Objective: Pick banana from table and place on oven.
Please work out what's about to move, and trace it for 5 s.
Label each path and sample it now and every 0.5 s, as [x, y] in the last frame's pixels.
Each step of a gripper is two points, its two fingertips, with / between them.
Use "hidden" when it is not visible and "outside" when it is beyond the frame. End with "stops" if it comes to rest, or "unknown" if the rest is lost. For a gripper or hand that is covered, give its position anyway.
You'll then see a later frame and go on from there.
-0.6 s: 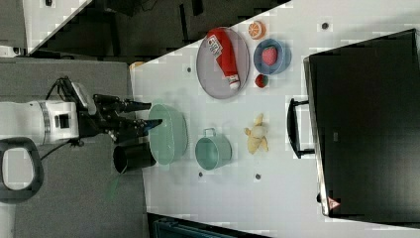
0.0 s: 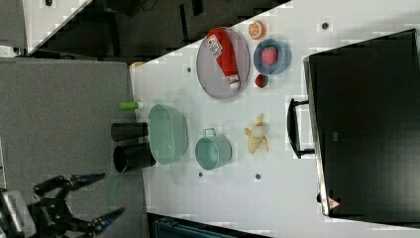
peeled plush banana: [257, 135] [257, 135] [257, 135] [257, 135] [257, 136] [258, 136] [257, 136] [229, 135] [169, 132] [185, 136] [273, 147]
black two-finger robot gripper: [105, 176]/[125, 209] [151, 155]/[169, 185] [198, 135]/[214, 160] [234, 120]/[250, 141] [241, 127]/[252, 143] [247, 133]/[253, 144] [251, 139]/[254, 146] [223, 140]/[226, 149] [162, 140]/[165, 151] [178, 147]/[182, 160] [265, 160]/[271, 173]

